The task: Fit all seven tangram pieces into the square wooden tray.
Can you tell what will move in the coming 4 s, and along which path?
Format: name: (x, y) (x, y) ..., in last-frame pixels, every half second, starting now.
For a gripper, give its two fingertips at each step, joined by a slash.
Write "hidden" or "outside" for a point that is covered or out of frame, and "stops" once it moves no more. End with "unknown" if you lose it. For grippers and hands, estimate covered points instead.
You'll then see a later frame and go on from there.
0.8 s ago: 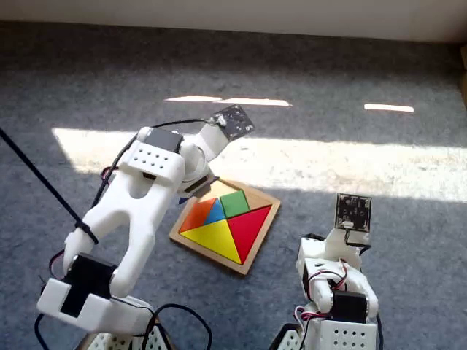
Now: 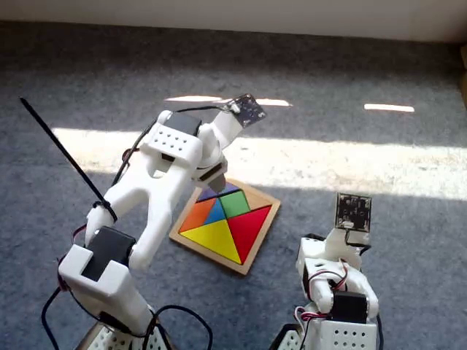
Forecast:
left gripper: (207, 184)/(218, 192) (177, 170)/(188, 177) (144, 187)/(155, 192) (128, 213)/(139, 218) (122, 229)/(132, 233) (119, 240)/(128, 243) (113, 253)/(123, 255) (112, 268)/(120, 269) (112, 268)/(120, 269)

